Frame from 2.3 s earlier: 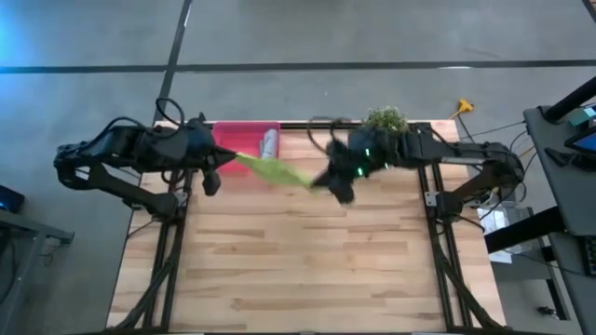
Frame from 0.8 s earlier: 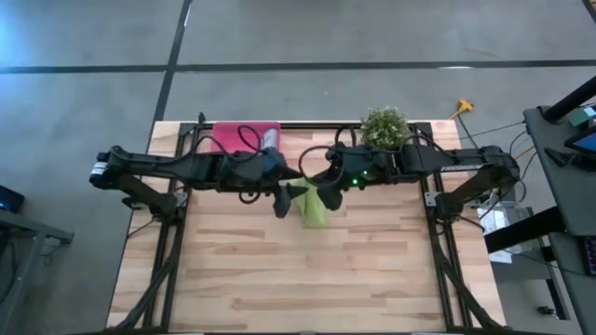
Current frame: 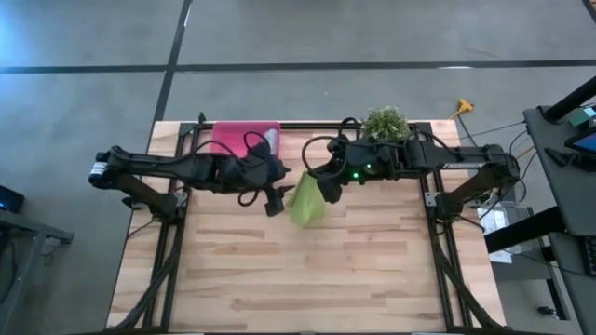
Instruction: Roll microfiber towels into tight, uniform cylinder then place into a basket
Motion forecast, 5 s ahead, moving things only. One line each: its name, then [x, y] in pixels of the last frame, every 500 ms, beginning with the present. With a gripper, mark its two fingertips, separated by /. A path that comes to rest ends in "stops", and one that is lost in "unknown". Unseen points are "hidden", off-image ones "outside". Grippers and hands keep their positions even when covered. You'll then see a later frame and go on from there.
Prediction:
green microfiber towel: [306, 201] [304, 198] [302, 195] [301, 190] [301, 189] [301, 191] [302, 194] [303, 196] stops
robot's left gripper: [290, 169]/[294, 183] [281, 186]/[284, 199] [277, 197]/[279, 209] [276, 192]/[279, 204] [276, 182]/[279, 194] [281, 189]/[283, 195] [277, 190]/[279, 195] [276, 190]/[276, 190] [281, 196]/[283, 205] [285, 198]/[290, 210] [283, 191]/[287, 204]
robot's right gripper: [310, 172]/[310, 172] [310, 170]/[310, 170] [307, 162]/[307, 162] [306, 156]/[306, 156] [305, 158]/[305, 158] [304, 163]/[304, 163] [305, 164]/[305, 164] [307, 169]/[307, 169] stops

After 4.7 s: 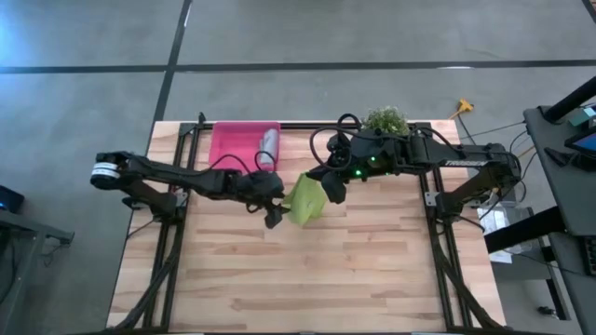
green microfiber towel: [305, 199] [305, 200] [304, 200] [305, 200] [304, 197] [298, 189] [291, 187] [298, 222] [303, 240] [306, 234] [307, 231]
robot's left gripper: [286, 197]/[290, 209] [283, 191]/[287, 203] [282, 192]/[287, 205] [285, 196]/[286, 199] [275, 189]/[275, 189] [250, 153]/[250, 153] [245, 179]/[245, 179] [251, 232]/[251, 232] [257, 261]/[257, 261] [268, 228]/[268, 228] [268, 218]/[268, 218]
robot's right gripper: [308, 174]/[308, 174] [308, 174]/[308, 174] [308, 174]/[308, 174] [308, 174]/[308, 174] [315, 178]/[315, 178] [328, 161]/[328, 161] [334, 195]/[334, 195] [336, 250]/[336, 250] [339, 267]/[339, 267] [344, 235]/[344, 235] [342, 218]/[342, 218]

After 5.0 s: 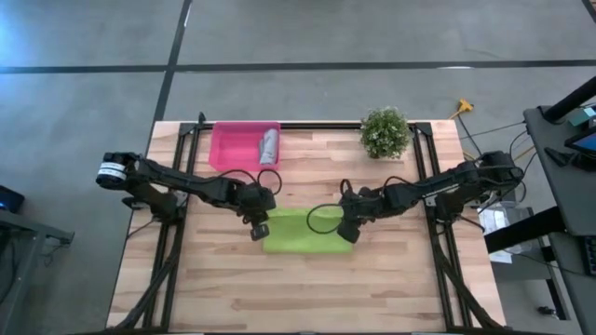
robot's left gripper: [268, 218]/[268, 218] [270, 217]/[270, 217] [272, 213]/[272, 214] [267, 205]/[271, 213] [271, 215]/[274, 223] [275, 226]/[276, 235] [271, 242]/[270, 253] [272, 239]/[269, 250] [265, 238]/[259, 248] [269, 237]/[264, 246] [277, 232]/[274, 243]
robot's right gripper: [342, 218]/[342, 218] [342, 216]/[342, 216] [339, 217]/[341, 213] [338, 218]/[343, 212] [339, 199]/[344, 194] [336, 212]/[340, 209] [329, 241]/[331, 238] [326, 250]/[330, 240] [310, 252]/[315, 238] [310, 251]/[318, 240] [327, 241]/[329, 239]

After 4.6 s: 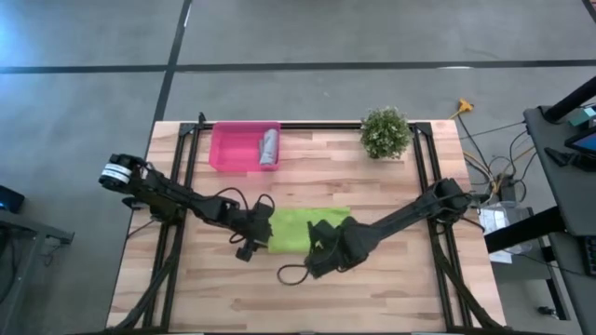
green microfiber towel: [308, 230] [309, 231] [309, 231] [309, 230] [306, 220] stops
robot's left gripper: [271, 236]/[267, 246] [276, 231]/[272, 242] [282, 229]/[281, 233] [286, 235]/[286, 235] [282, 244]/[282, 244] [289, 249]/[289, 249] [288, 243]/[288, 243] [254, 211]/[254, 211] [247, 209]/[247, 209] [246, 210]/[246, 210] [250, 216]/[250, 216]
robot's right gripper: [320, 245]/[329, 236] [331, 237]/[331, 237] [338, 234]/[338, 234] [341, 229]/[341, 229] [333, 211]/[333, 211] [327, 192]/[327, 192] [319, 197]/[321, 190] [297, 241]/[296, 231] [283, 257]/[282, 245] [284, 251]/[283, 242] [282, 250]/[282, 250]

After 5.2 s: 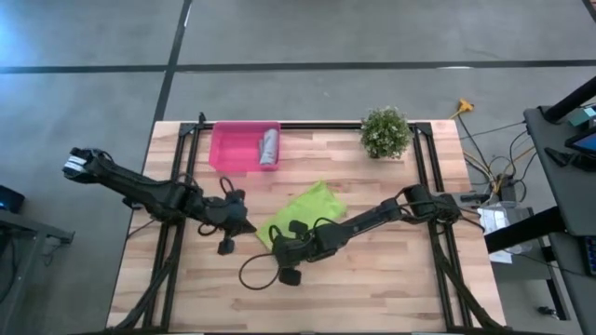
green microfiber towel: [302, 220] [303, 227] [305, 230] [306, 230] [306, 230] [308, 231] [308, 232] [302, 238] [299, 243] stops
robot's left gripper: [256, 229]/[256, 229] [263, 246]/[261, 250] [270, 249]/[265, 260] [274, 251]/[269, 262] [280, 253]/[274, 263] [285, 258]/[281, 269] [282, 256]/[280, 263] [275, 274]/[275, 274] stops
robot's right gripper: [280, 253]/[280, 253] [289, 263]/[289, 263] [298, 266]/[298, 266] [304, 269]/[304, 269] [305, 270]/[305, 270] [305, 273]/[305, 273] [306, 274]/[306, 274] [310, 280]/[310, 280] [310, 288]/[313, 284] [303, 286]/[305, 277] [300, 292]/[301, 279]

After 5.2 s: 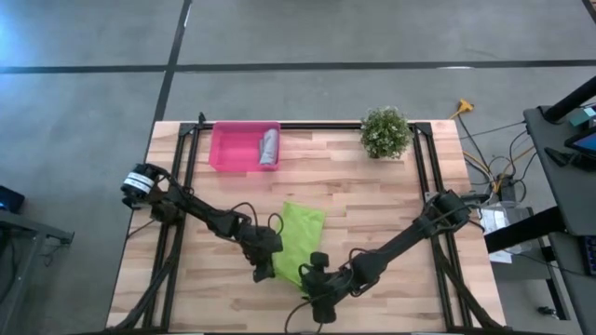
robot's left gripper: [274, 276]/[274, 276] [275, 275]/[275, 275] [276, 275]/[276, 275] [274, 277]/[274, 278] [273, 280]/[273, 280] [270, 277]/[268, 282] [273, 263]/[270, 271] [269, 273]/[269, 274] [270, 275]/[269, 276] stops
robot's right gripper: [301, 296]/[301, 282] [304, 298]/[300, 288] [305, 295]/[302, 288] [307, 288]/[307, 287] [305, 295]/[305, 295] [310, 301]/[310, 301] [309, 299]/[309, 299] [305, 298]/[305, 298] [304, 298]/[304, 298] [303, 297]/[303, 297] [308, 291]/[309, 287]

